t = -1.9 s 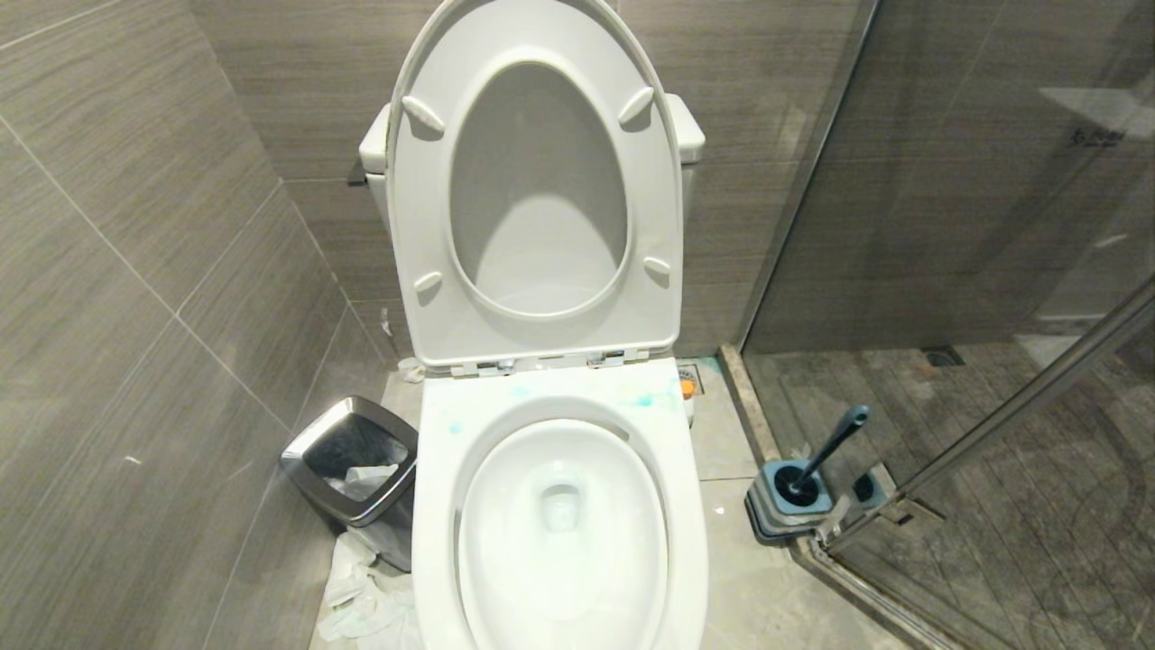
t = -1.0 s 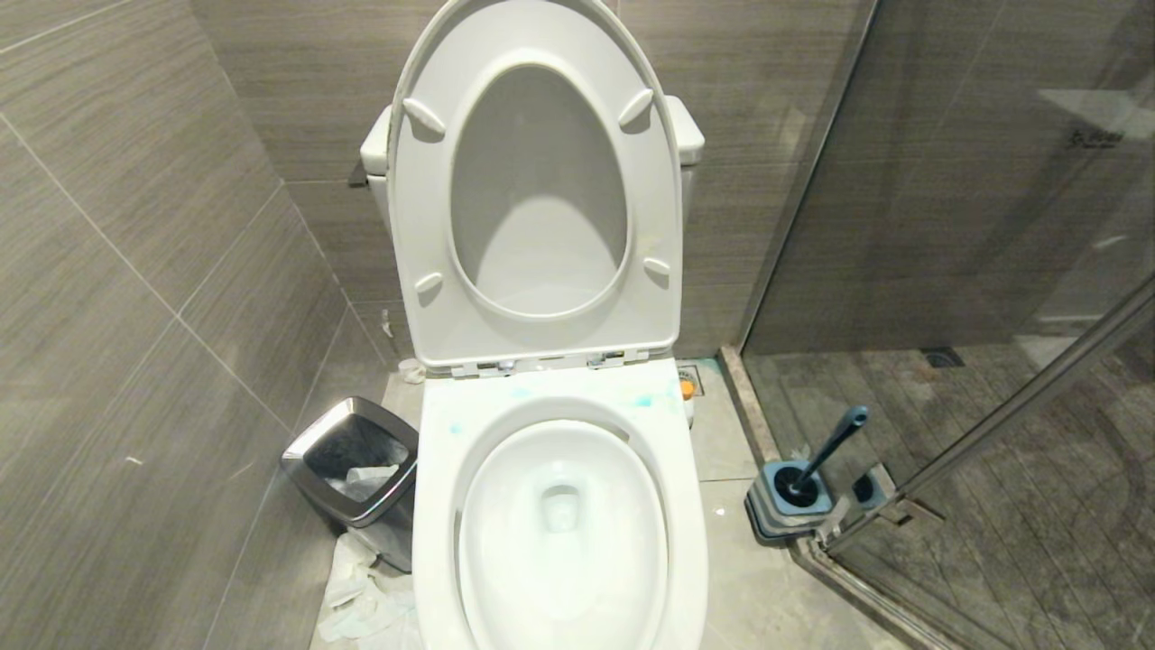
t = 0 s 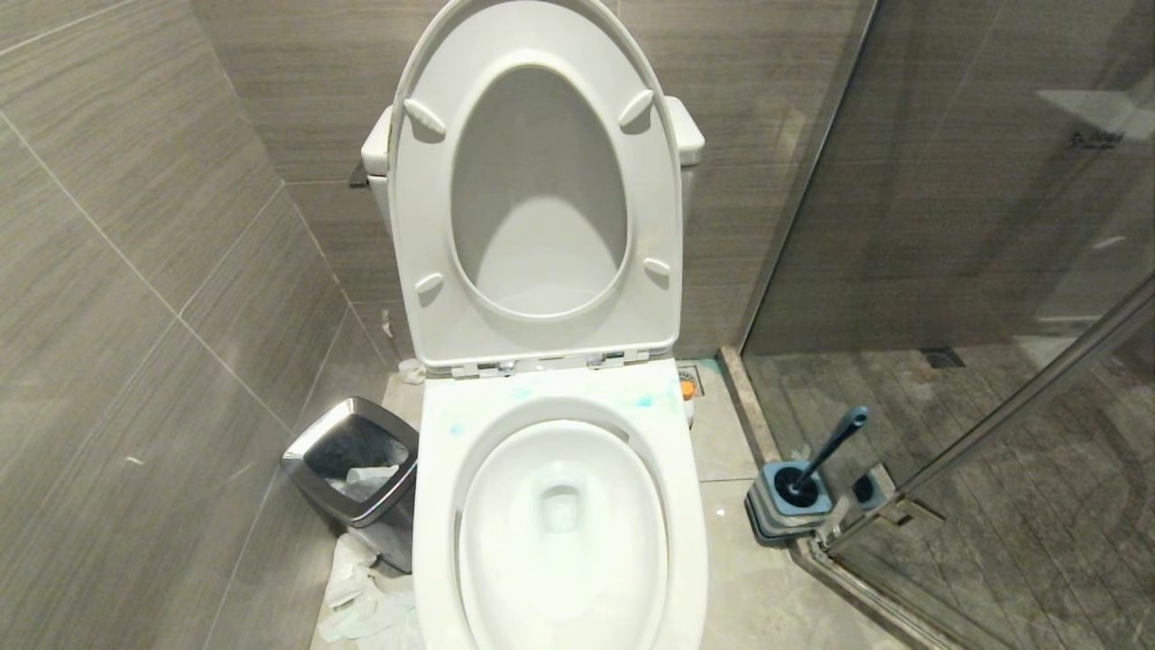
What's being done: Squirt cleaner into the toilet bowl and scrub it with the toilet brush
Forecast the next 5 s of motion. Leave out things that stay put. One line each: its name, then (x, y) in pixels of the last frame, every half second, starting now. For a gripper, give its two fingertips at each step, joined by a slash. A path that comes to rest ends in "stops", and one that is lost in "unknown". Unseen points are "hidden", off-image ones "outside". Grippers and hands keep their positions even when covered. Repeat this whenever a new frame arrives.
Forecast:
white cleaner bottle with orange cap: (677, 410) (677, 410) (677, 410) (677, 410) (677, 410) (679, 399) (681, 387) (684, 375) (691, 348) (701, 321) (709, 300)

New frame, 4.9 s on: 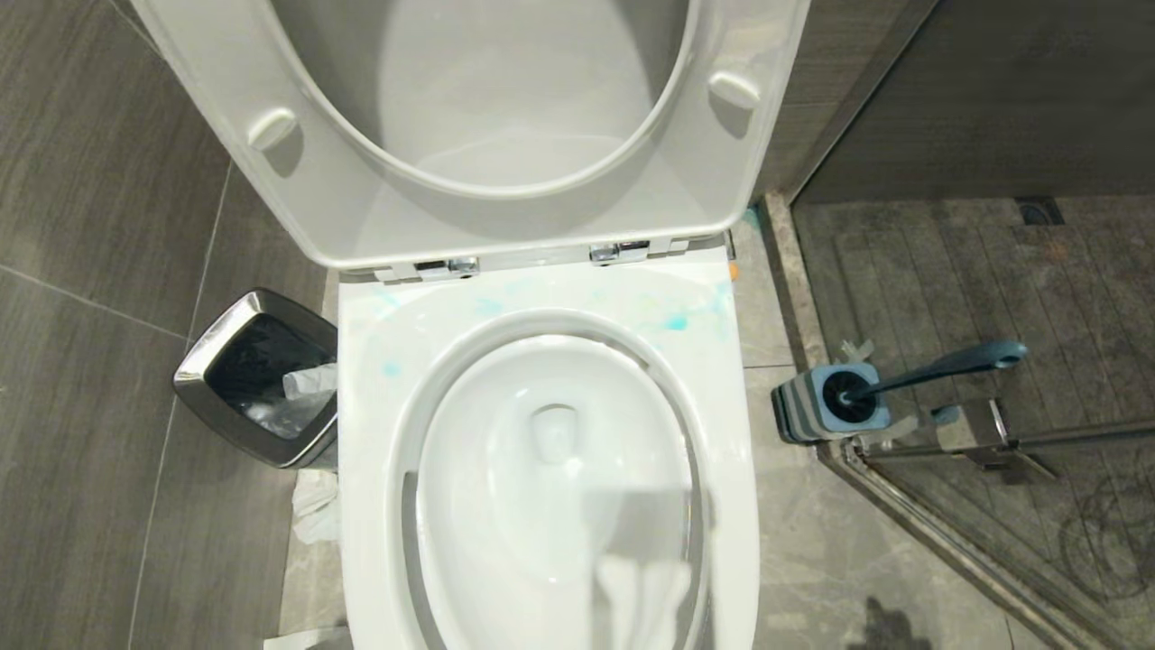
robot's right gripper: outside outside outside (1107, 537)/(1109, 537) (938, 478)/(940, 477) (855, 424)/(857, 424) (840, 431)/(846, 431) (790, 413)/(845, 415) (733, 372)/(796, 374) (699, 341)/(763, 338) (685, 323)/(750, 316)

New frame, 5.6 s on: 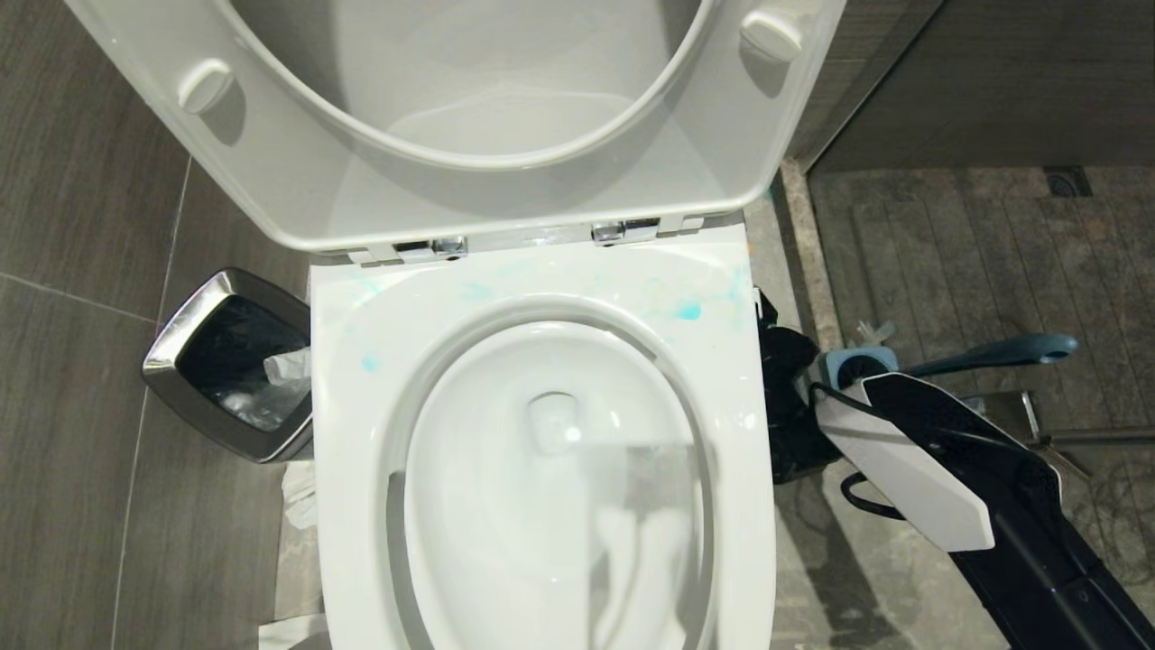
white cleaner bottle with orange cap: hidden hidden hidden hidden (722, 292) (723, 295) (724, 302) (728, 318) (733, 331) stops
robot's right gripper: (687, 299)/(753, 290) (682, 300)/(747, 290) (684, 292)/(749, 280) (683, 297)/(748, 284) (695, 294)/(732, 286) (699, 294)/(730, 288) (700, 315)/(729, 308) (710, 329)/(739, 322) (713, 348)/(749, 338) (706, 376)/(760, 362) (707, 380)/(767, 362)

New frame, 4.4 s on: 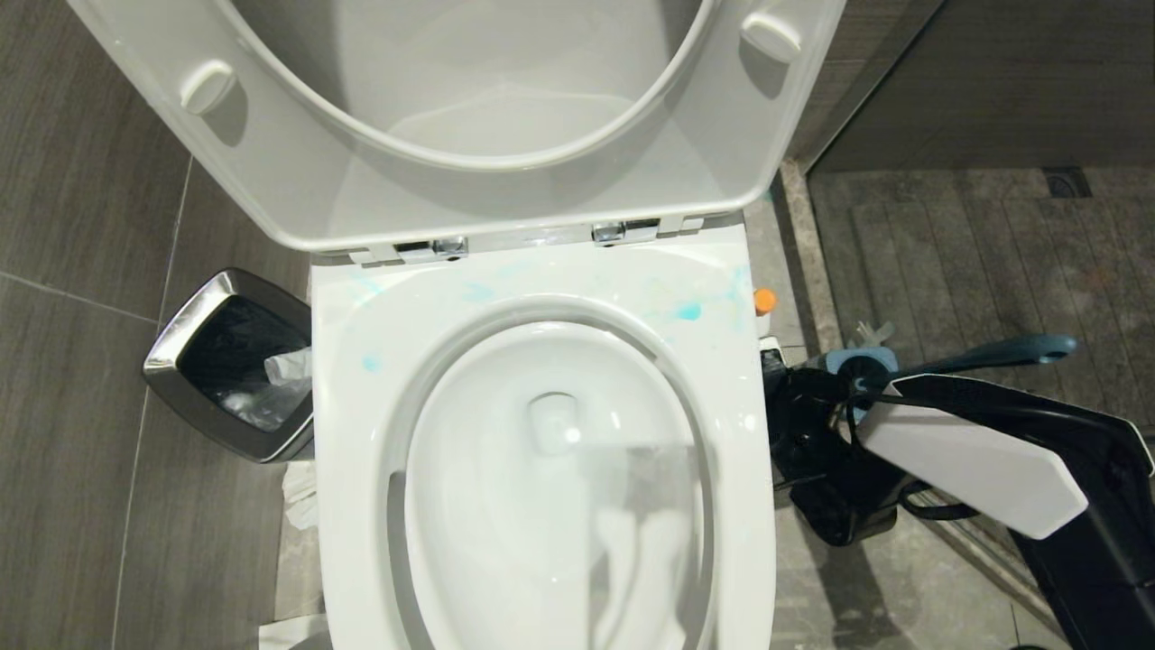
white cleaner bottle with orange cap: (734, 334) (734, 334) (734, 334) (734, 334) (734, 332) (734, 330) (732, 326) (730, 322) (728, 315) (740, 299) (788, 257)
robot's right gripper: (705, 368)/(757, 355) (708, 385)/(767, 367) (701, 359)/(761, 339) (693, 334)/(754, 312) (686, 334)/(745, 308) (692, 331)/(752, 306) (691, 318)/(751, 293) (693, 314)/(740, 293) (702, 305)/(732, 292) (714, 278)/(746, 266) (760, 246)/(796, 233)

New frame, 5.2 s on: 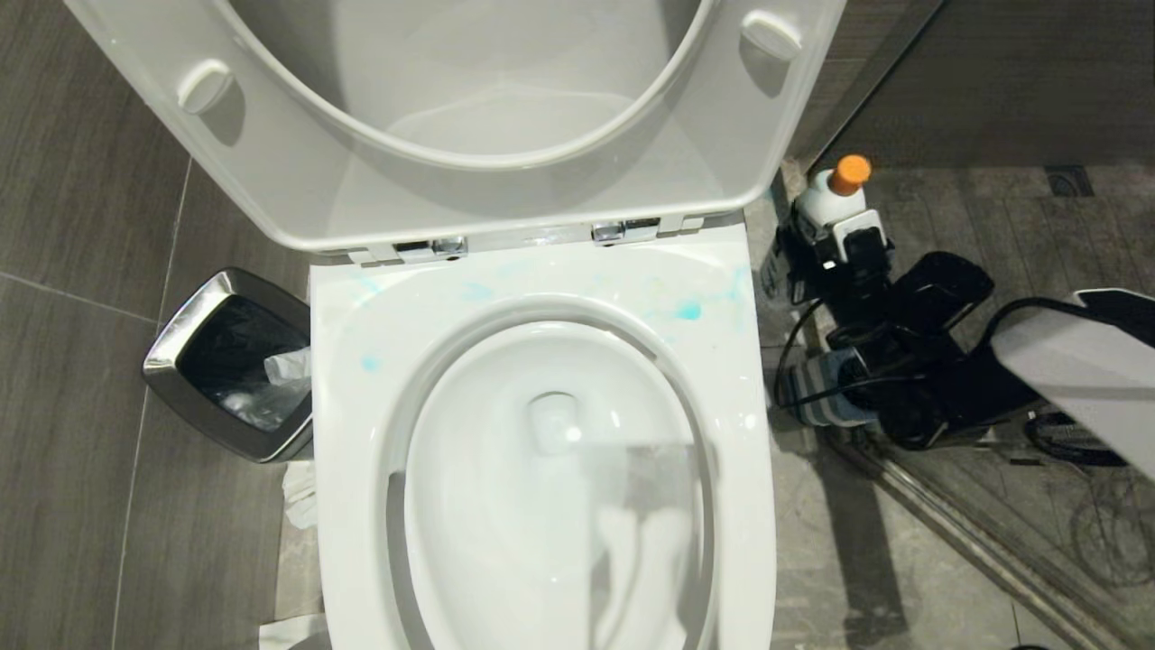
white cleaner bottle with orange cap: (807, 240) (884, 158) (940, 113) (987, 93) (1013, 91) (1026, 99) (1032, 110) (1026, 147) (997, 173) (883, 213) (768, 253)
robot's right gripper: (787, 231)/(826, 217) (857, 154)/(907, 140) (922, 96)/(982, 78) (992, 49)/(1060, 28) (1021, 57)/(1093, 36) (1050, 40)/(1125, 20) (1060, 42)/(1135, 22) (1044, 95)/(1116, 73) (985, 131)/(1053, 110) (816, 197)/(874, 163) (695, 269)/(738, 229)

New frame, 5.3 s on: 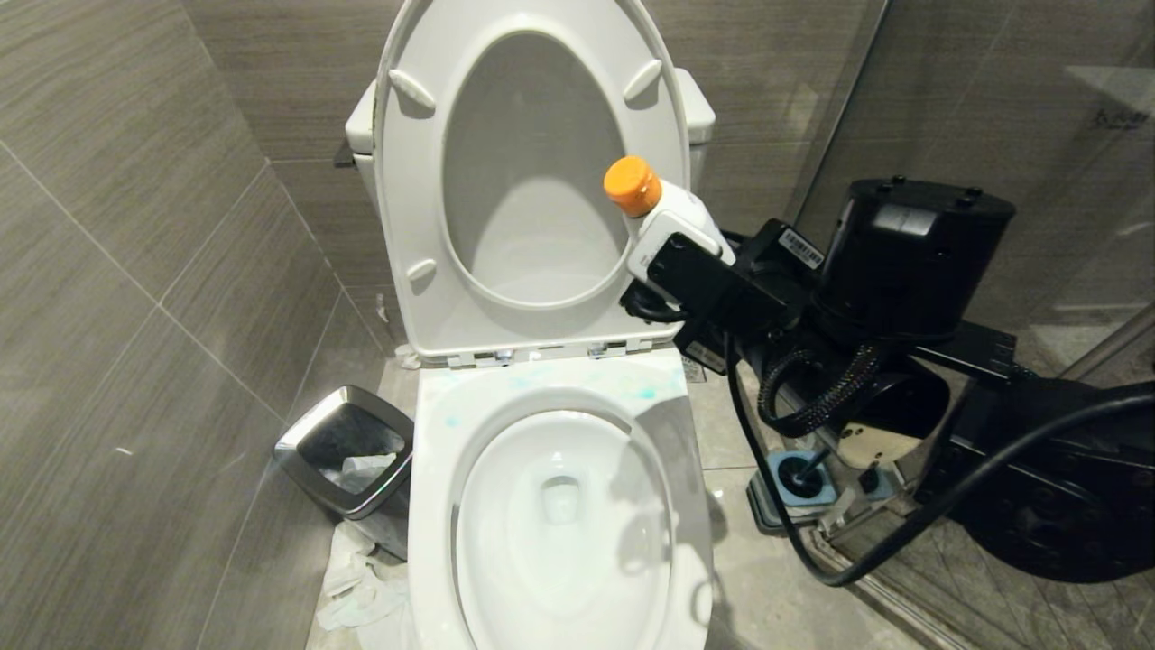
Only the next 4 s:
white cleaner bottle with orange cap: (707, 274) (699, 299) (686, 305) (674, 283) (649, 282) (654, 275) (663, 270) (678, 266) (691, 259)
robot's right gripper: (683, 276)/(718, 233) (674, 309)/(687, 263) (668, 322)/(668, 280) (655, 301)/(640, 263) (633, 306)/(608, 273) (637, 303)/(610, 271) (644, 296)/(615, 265) (659, 294)/(631, 262) (673, 284)/(649, 253)

